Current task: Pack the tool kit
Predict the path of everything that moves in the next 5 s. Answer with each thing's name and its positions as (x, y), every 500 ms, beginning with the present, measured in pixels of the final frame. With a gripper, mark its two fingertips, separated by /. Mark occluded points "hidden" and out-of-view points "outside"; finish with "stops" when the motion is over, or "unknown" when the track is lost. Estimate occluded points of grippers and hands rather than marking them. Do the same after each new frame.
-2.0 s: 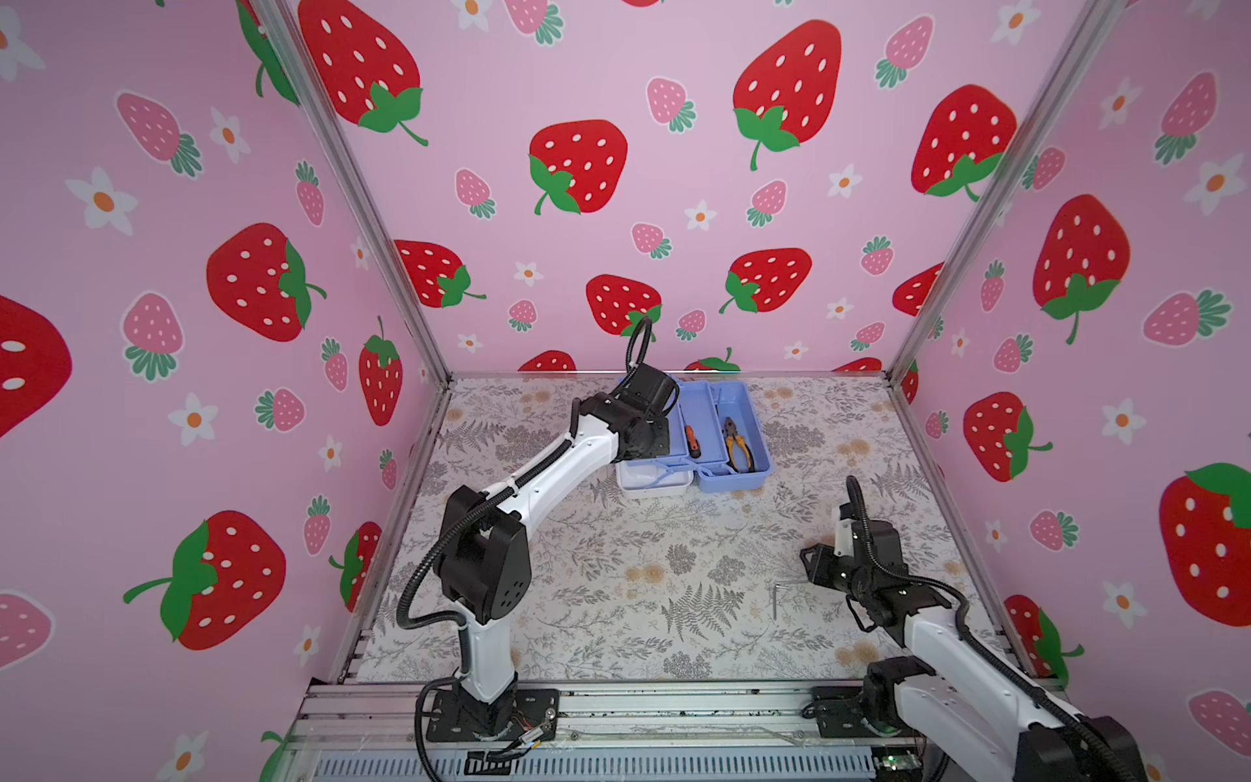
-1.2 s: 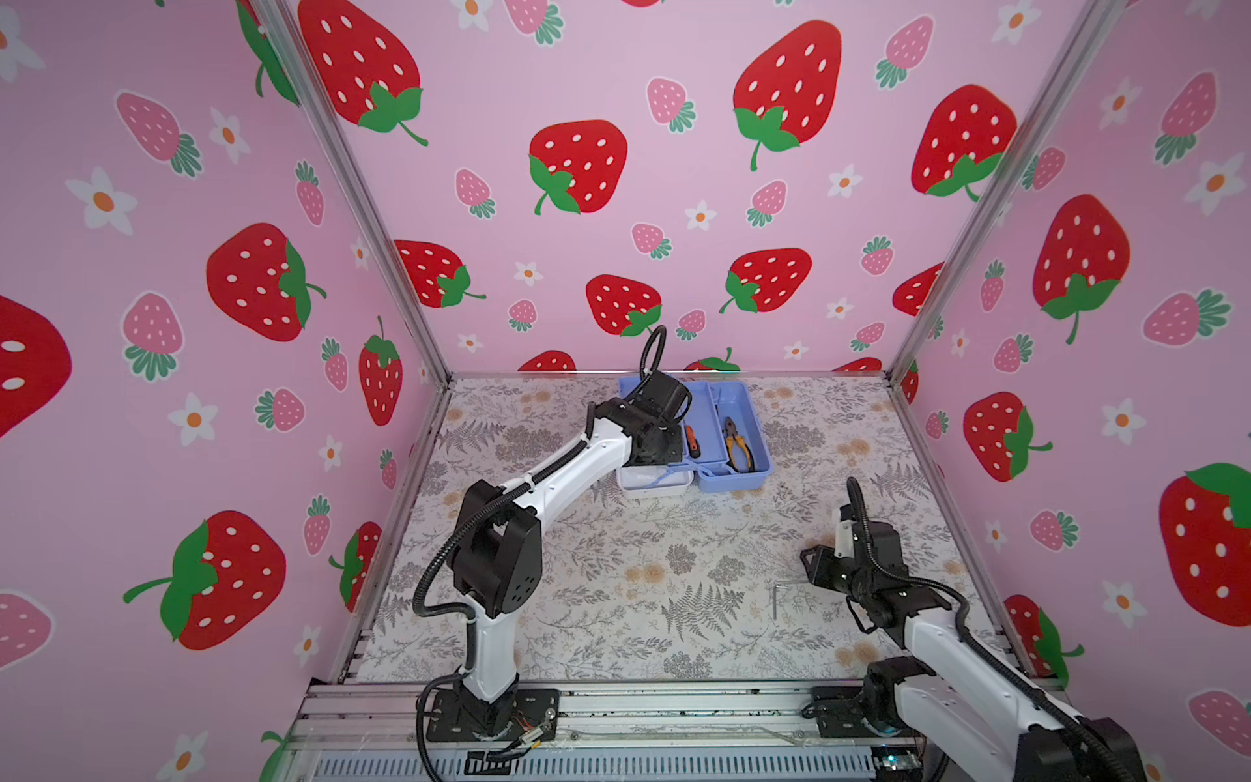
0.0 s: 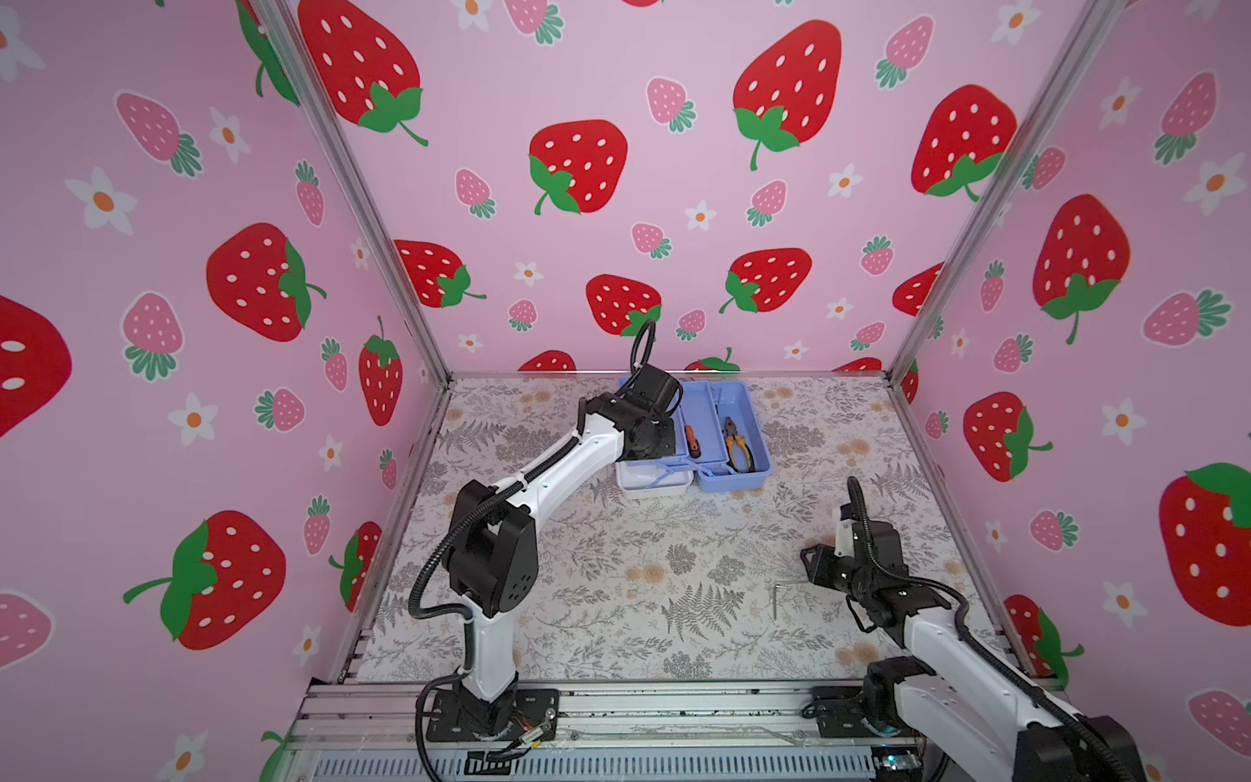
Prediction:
robot's left gripper: (656, 445)/(656, 445) (653, 453)/(653, 453) (650, 449)/(650, 449) (646, 446)/(646, 446) (650, 429)/(650, 429) (658, 496)/(658, 496) (661, 525)/(662, 525) (683, 559)/(687, 560) (715, 573)/(720, 575) (727, 580)/(733, 582) (716, 573)/(726, 575)
robot's right gripper: (802, 553)/(813, 557) (802, 553)/(813, 557) (802, 553)/(813, 558) (800, 553)/(815, 558) (804, 558)/(824, 566) (791, 567)/(807, 572) (780, 564)/(785, 566) (725, 548)/(730, 550) (786, 567)/(796, 571) (774, 580)/(783, 584) (745, 565)/(753, 568)

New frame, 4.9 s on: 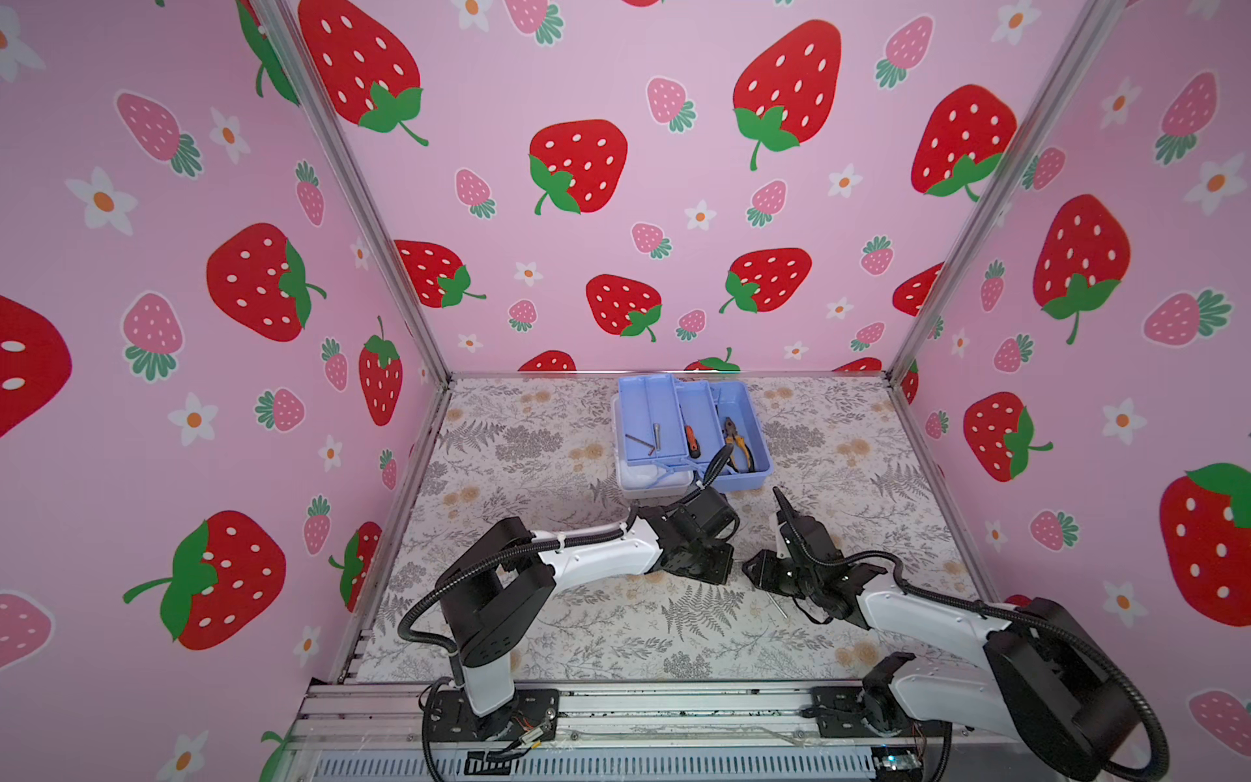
small metal hex key: hidden (749, 575) hidden (778, 600) stops
robot's left gripper: (719, 569)/(727, 571) (714, 575)/(731, 580) (735, 577)/(756, 583) (739, 571)/(756, 574) (737, 570)/(747, 572) (737, 570)/(739, 571) (714, 523)/(715, 523) (685, 498)/(686, 498) (656, 454)/(657, 454) (635, 423)/(636, 423) (635, 421)/(636, 421)
robot's right gripper: (744, 568)/(752, 571) (779, 553)/(788, 557) (788, 561)/(798, 565) (788, 566)/(794, 569) (794, 557)/(801, 559) stops

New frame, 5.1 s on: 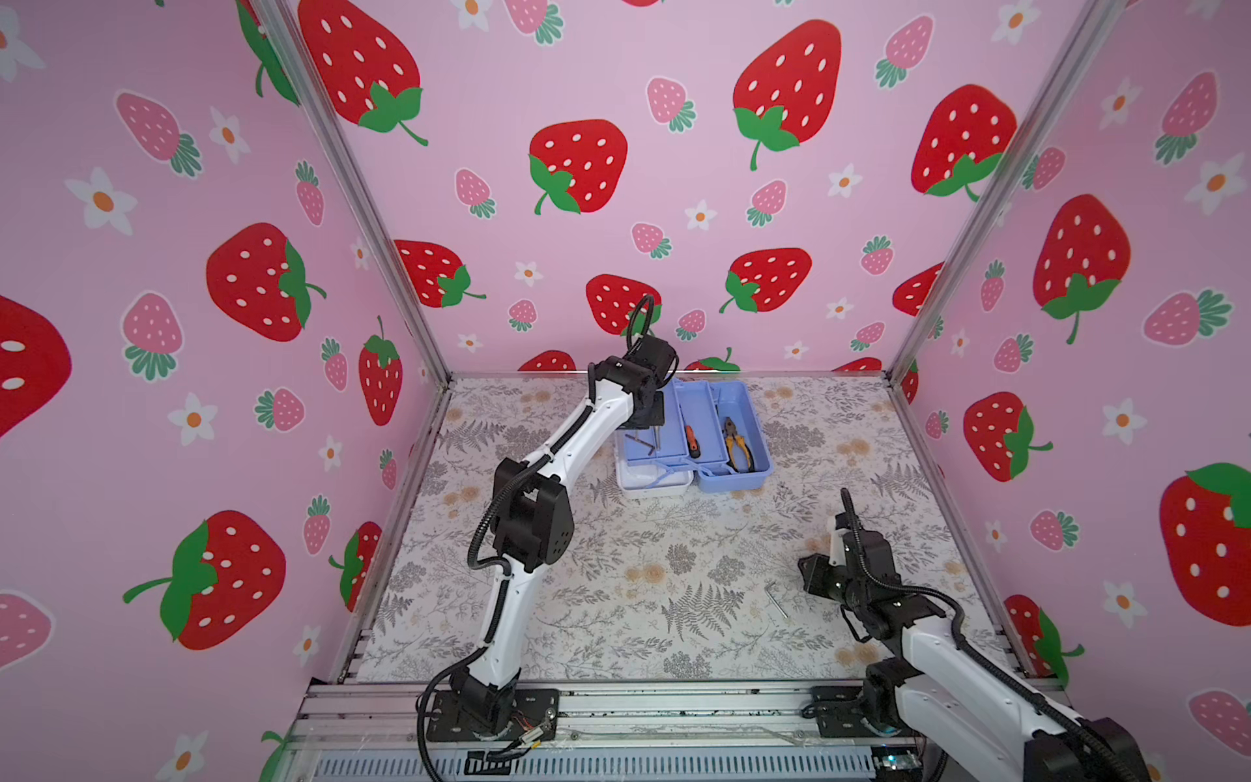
robot's left gripper: (637, 420)/(638, 420) (635, 408)/(649, 408) (687, 424)/(704, 428) (722, 500)/(737, 508) (743, 559)/(758, 570) (755, 591)/(770, 602) (765, 601)/(780, 611) (770, 603)/(785, 613) (784, 598)/(800, 607) (785, 602)/(785, 602) (751, 573)/(751, 573)
robot's right gripper: (799, 563)/(806, 566) (799, 563)/(806, 566) (798, 564)/(805, 566) (782, 568)/(800, 574) (796, 559)/(814, 567) (814, 532)/(847, 555) (835, 528)/(857, 547) stops

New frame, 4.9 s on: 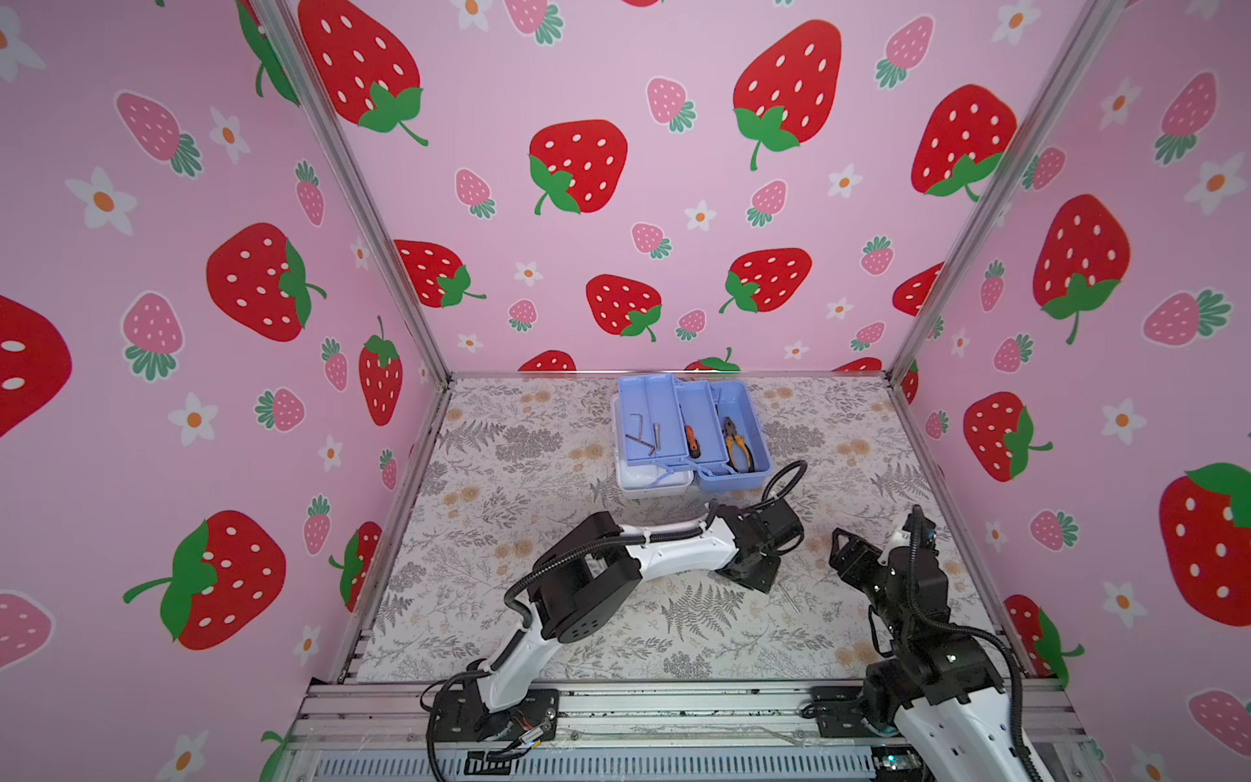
robot's left gripper: (755, 579)/(755, 579) (743, 573)/(743, 573) (732, 562)/(732, 562) (764, 597)/(781, 605) (775, 590)/(795, 599) (783, 591)/(795, 596) (782, 589)/(785, 590) (748, 564)/(749, 565) (737, 521)/(737, 521) (712, 548)/(713, 548) (687, 524)/(691, 524)
robot's right gripper: (837, 531)/(864, 550) (837, 531)/(864, 551) (836, 534)/(863, 554) (836, 534)/(863, 554) (836, 534)/(863, 553) (834, 535)/(861, 553) (833, 534)/(860, 552) (825, 534)/(852, 549) (823, 532)/(849, 545) (803, 544)/(829, 557) (770, 566)/(798, 575)

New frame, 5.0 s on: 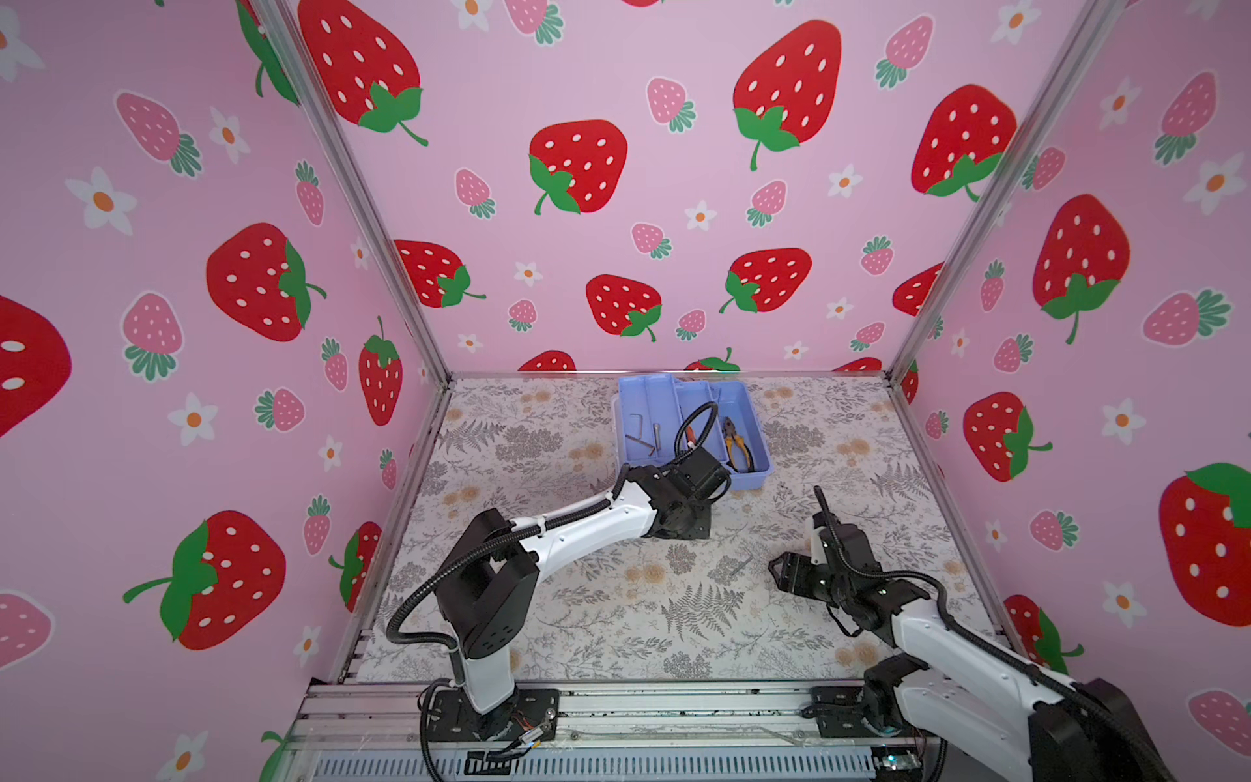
robot's left gripper: (687, 524)/(691, 524) (659, 525)/(663, 525) (643, 529)/(648, 528) (633, 535)/(638, 535) (630, 539)/(634, 538) (627, 542)/(631, 541) (626, 539)/(631, 538) (625, 541)/(630, 540) (623, 541)/(627, 540) (623, 539)/(627, 537) (643, 552)/(651, 552)
robot's right gripper: (770, 566)/(798, 575) (735, 555)/(755, 557) (727, 546)/(727, 546) (732, 547)/(732, 547) (728, 555)/(735, 554) (729, 552)/(729, 552) (721, 550)/(738, 548) (721, 569)/(739, 568) (715, 561)/(716, 561) (709, 534)/(709, 534) (726, 551)/(726, 551)

